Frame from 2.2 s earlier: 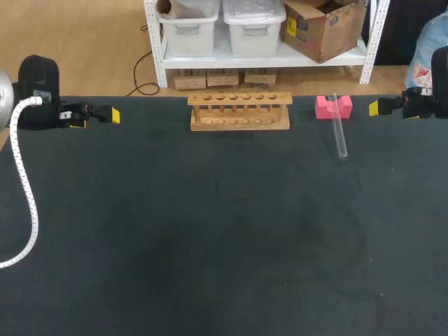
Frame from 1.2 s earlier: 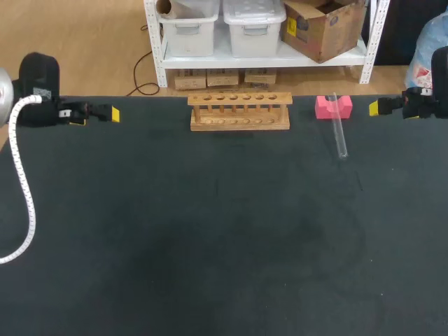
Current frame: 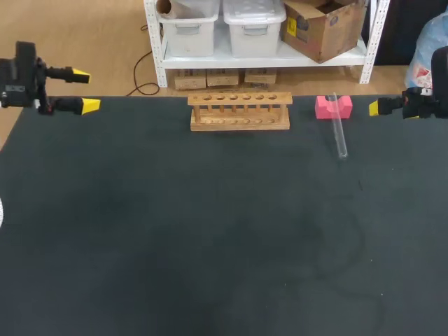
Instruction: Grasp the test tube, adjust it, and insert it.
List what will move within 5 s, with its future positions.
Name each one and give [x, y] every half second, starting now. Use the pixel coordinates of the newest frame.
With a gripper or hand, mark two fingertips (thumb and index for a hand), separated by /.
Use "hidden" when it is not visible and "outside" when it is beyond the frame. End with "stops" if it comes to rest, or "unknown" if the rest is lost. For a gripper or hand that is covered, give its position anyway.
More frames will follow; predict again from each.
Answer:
human hand: outside outside [76, 32]/[71, 41] [190, 21]/[181, 29] outside outside outside outside outside outside outside
robot's left gripper: [89, 79]/[97, 103] [118, 73]/[121, 97] [142, 75]/[142, 95] [144, 79]/[144, 98] stops
robot's right gripper: [372, 111]/[404, 114] [372, 111]/[404, 114] [372, 111]/[404, 114] [372, 111]/[403, 114] [372, 111]/[404, 114] [373, 112]/[404, 111] [355, 99]/[390, 98] [335, 103]/[372, 99] [325, 114]/[364, 111] [321, 122]/[359, 118] [315, 129]/[353, 124]

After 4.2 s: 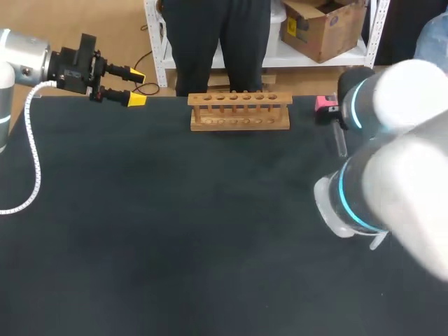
clear glass test tube: [339, 126] [339, 126] [339, 126] [339, 126] [338, 126] [337, 127] [337, 126] [338, 123] [341, 114] [335, 100] [306, 99]
robot's right gripper: [324, 118]/[362, 115] [318, 125]/[356, 120] [318, 127]/[356, 124] [319, 128]/[355, 125] [327, 129]/[344, 128] [330, 130]/[343, 129] [333, 130]/[341, 129] [336, 129]/[345, 129] [338, 122]/[347, 122] [335, 107]/[344, 107] [303, 108]/[312, 108]

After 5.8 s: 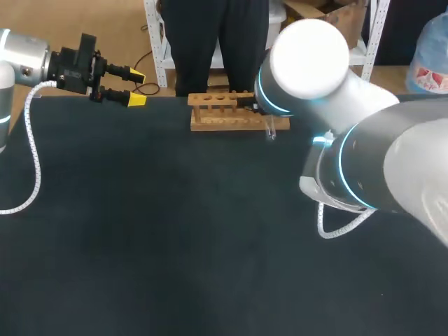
clear glass test tube: [267, 99] [264, 98] [261, 103] [259, 108] [259, 107] [261, 105] [268, 97] [276, 92] [280, 92] stops
human hand: outside outside outside outside outside outside outside outside outside [198, 15]/[197, 29] [261, 32]/[256, 53]
robot's right gripper: [263, 108]/[272, 107] [259, 109]/[268, 108] [257, 112]/[265, 111] [255, 115]/[264, 115] [255, 117]/[264, 116] [257, 112]/[266, 111] [261, 103]/[270, 103] [275, 99]/[285, 99] stops

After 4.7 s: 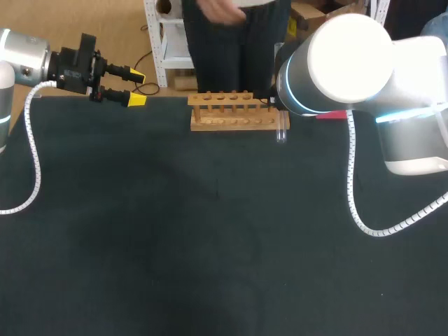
clear glass test tube: [281, 93] [281, 93] [281, 93] [280, 94] [279, 94] [269, 97] [263, 103] [260, 107] [258, 109] [257, 115] [258, 114]
human hand: [244, 16]/[235, 23] [272, 43]/[270, 72] [282, 49]/[276, 71] [279, 54]/[273, 77] [264, 32]/[265, 52] outside outside outside outside outside outside
robot's right gripper: [276, 101]/[286, 101] [276, 101]/[286, 101] [276, 101]/[286, 102] [276, 102]/[286, 102] [276, 101]/[286, 101] [266, 103]/[276, 103] [258, 110]/[267, 110] [256, 112]/[265, 112] [256, 114]/[264, 114] stops

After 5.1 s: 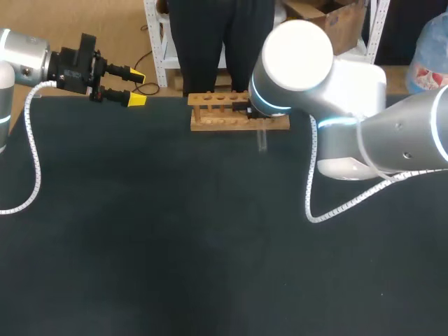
clear glass test tube: [258, 113] [265, 99] [281, 91] [289, 91] [291, 90] [289, 86] [287, 80] [282, 65] [277, 50] [271, 43] [265, 42]
robot's right gripper: [256, 116]/[264, 115] [262, 106]/[271, 106] [277, 97]/[287, 97] [285, 98]/[295, 99] [285, 100]/[295, 100] [285, 100]/[295, 100] [282, 90]/[291, 91] [275, 74]/[285, 75] [272, 53]/[282, 55] [265, 44]/[275, 45] [256, 50]/[265, 50]

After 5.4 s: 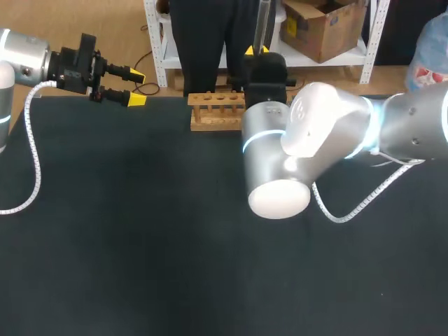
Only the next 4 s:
clear glass test tube: [260, 41] [264, 48] [265, 51] [264, 55] [263, 59] [261, 64] [262, 74] [260, 79] [260, 84]
robot's right gripper: [253, 50]/[262, 50] [259, 53]/[268, 53] [260, 58]/[269, 58] [259, 62]/[268, 62] [258, 66]/[267, 66] [257, 72]/[265, 72] [257, 82]/[265, 82] [255, 86]/[264, 86] [253, 87]/[268, 88]

